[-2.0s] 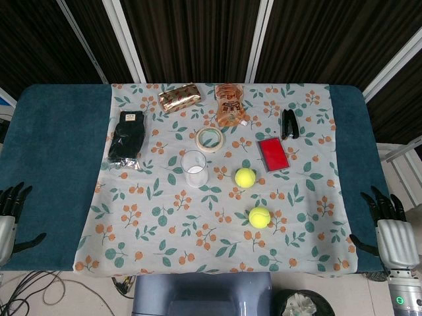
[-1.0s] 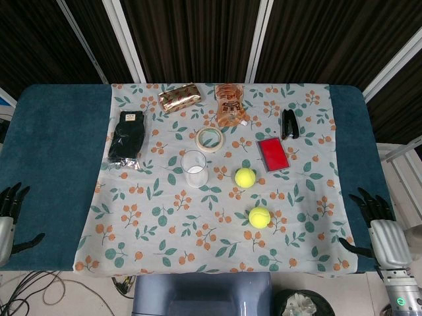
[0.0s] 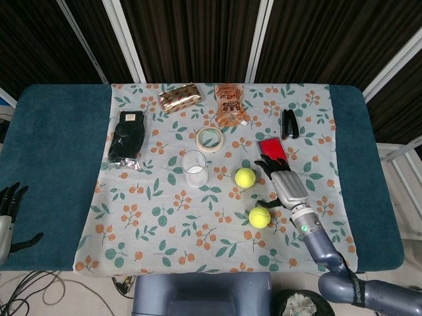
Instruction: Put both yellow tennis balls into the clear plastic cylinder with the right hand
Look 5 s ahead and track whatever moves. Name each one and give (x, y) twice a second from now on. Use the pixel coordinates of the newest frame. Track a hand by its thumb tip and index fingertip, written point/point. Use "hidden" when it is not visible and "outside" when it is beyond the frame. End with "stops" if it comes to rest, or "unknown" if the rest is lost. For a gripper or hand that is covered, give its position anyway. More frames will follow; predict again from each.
yellow tennis ball: (245, 178) (245, 178) (245, 178) (245, 178) (244, 178) (243, 169) (237, 148) (217, 142) (198, 153) (191, 161) (195, 162)
left robot hand: (43, 234)/(28, 186) (43, 234)/(27, 186) (38, 232)/(21, 185) (37, 231)/(19, 185) (35, 231)/(17, 184) (34, 231)/(16, 184) stops
right robot hand: (258, 201)/(255, 162) (241, 196)/(238, 158) (241, 194)/(238, 161) (241, 190)/(239, 163) (240, 188)/(237, 166) (238, 179)/(236, 160) (232, 159)/(230, 138) (212, 154)/(209, 130) (195, 166)/(189, 142) (188, 173)/(182, 150) (191, 177)/(183, 148)

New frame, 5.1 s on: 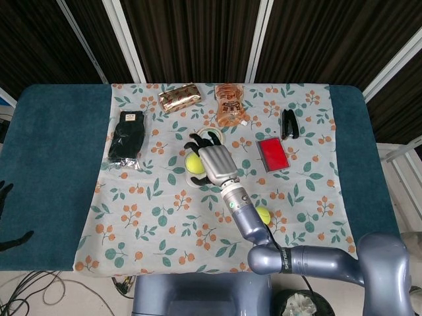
yellow tennis ball: (196, 163) (193, 173) stops
yellow tennis ball: (259, 217) hidden (259, 217) (259, 217) (259, 217) (259, 218) (257, 205) (255, 181) (225, 151) (200, 160) (192, 163)
right robot hand: (192, 178)/(184, 147) (197, 177)/(190, 137) (230, 203)/(221, 165) (250, 229)/(241, 192) (255, 232)/(247, 197) (256, 234)/(249, 207) (251, 216)/(247, 195) (247, 192)/(245, 171) (218, 163)/(215, 142) (194, 173)/(190, 151) (186, 176)/(181, 155)

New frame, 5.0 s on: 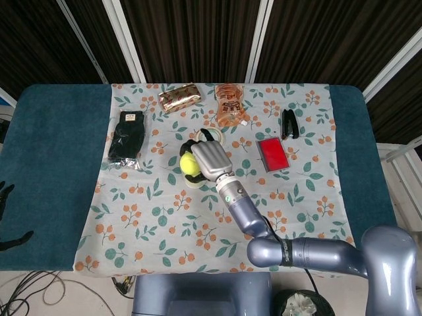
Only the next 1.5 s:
left robot hand: (33, 232)/(14, 185) (30, 231)/(11, 184) (33, 232)/(14, 185) (39, 233)/(24, 187)
right robot hand: (186, 176)/(181, 155) (187, 171)/(179, 144) (233, 170)/(227, 140) (305, 208)/(300, 178)

